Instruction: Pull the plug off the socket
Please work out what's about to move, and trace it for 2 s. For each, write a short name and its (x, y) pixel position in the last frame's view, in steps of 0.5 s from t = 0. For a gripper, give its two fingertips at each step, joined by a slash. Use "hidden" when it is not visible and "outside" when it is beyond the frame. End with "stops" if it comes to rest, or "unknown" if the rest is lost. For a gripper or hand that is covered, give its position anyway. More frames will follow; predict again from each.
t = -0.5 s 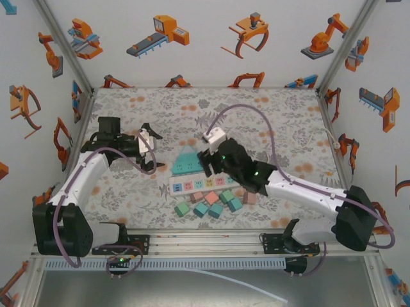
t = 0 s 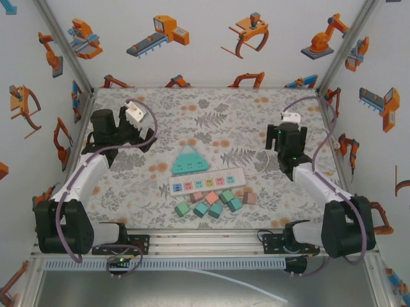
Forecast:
robot's left gripper: (142, 116)/(159, 131) (115, 135)/(137, 133) (111, 152)/(133, 148) (113, 146)/(134, 142) (113, 146)/(135, 142)
robot's right gripper: (276, 129)/(295, 132) (282, 142)/(300, 145) (277, 143)/(299, 146) stops

